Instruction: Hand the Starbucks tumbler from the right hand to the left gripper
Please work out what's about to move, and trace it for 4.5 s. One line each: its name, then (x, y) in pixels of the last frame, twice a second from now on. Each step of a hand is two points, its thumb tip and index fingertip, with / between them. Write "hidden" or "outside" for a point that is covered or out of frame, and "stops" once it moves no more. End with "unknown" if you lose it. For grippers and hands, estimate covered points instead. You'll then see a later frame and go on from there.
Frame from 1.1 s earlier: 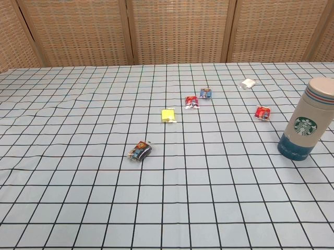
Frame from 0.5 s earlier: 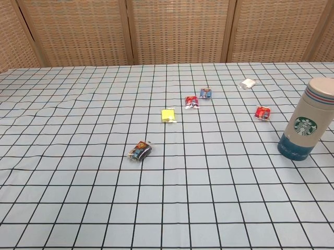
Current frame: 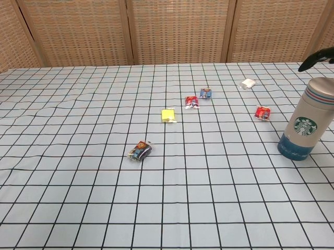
Starbucks tumbler: (309, 119) (309, 119) (304, 114) (241, 93) (165, 90) (132, 91) (132, 88) (135, 87) (136, 87) (125, 78)
left robot hand: outside outside outside outside (34, 89)/(48, 40) (112, 117)/(129, 64) (147, 112)/(161, 73) (156, 105)/(162, 84) (156, 104)/(159, 90) (147, 95)/(149, 81)
right robot hand: (333, 104)/(299, 70) (333, 122)/(300, 91) (320, 116)/(297, 90) (254, 93)/(232, 63) (173, 89)/(152, 50) (136, 91)/(116, 45) (136, 87)/(117, 41) (142, 86)/(121, 44) (156, 71)/(127, 21) (254, 34)/(239, 2)

